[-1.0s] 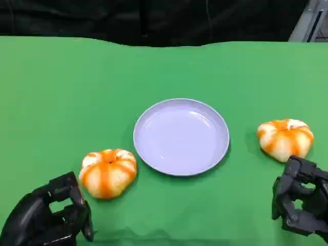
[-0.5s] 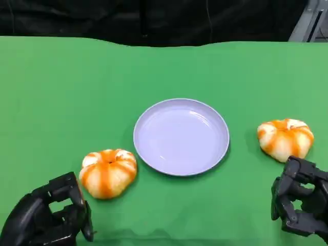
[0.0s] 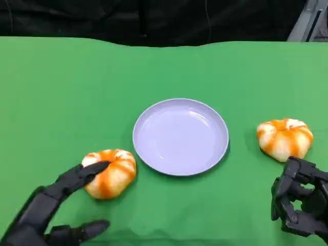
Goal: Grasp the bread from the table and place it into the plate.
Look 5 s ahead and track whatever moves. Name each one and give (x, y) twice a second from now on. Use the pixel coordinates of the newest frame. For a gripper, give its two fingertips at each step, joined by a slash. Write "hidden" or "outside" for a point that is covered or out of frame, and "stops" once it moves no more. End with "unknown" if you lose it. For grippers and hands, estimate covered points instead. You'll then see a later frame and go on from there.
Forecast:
orange striped bread bun: (108, 173) (108, 173) (108, 173) (109, 172) (112, 168) (109, 138) (132, 100) (165, 89) (180, 113) (186, 128) (191, 145)
left gripper: (108, 223)/(110, 163) (117, 228)/(120, 149) (111, 205)/(113, 154) (108, 196)/(112, 156) (117, 191)/(114, 156) (120, 158)/(108, 123) (142, 120)/(130, 82) (170, 110)/(165, 72) (177, 133)/(184, 97) (177, 148)/(193, 110) (175, 146)/(192, 102)

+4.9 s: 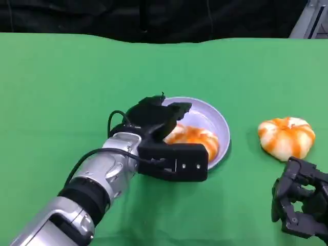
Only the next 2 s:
left gripper: (174, 148)/(191, 105) (177, 140)/(196, 92) (178, 169)/(183, 137) (125, 220)/(119, 203) (95, 242)/(83, 223)

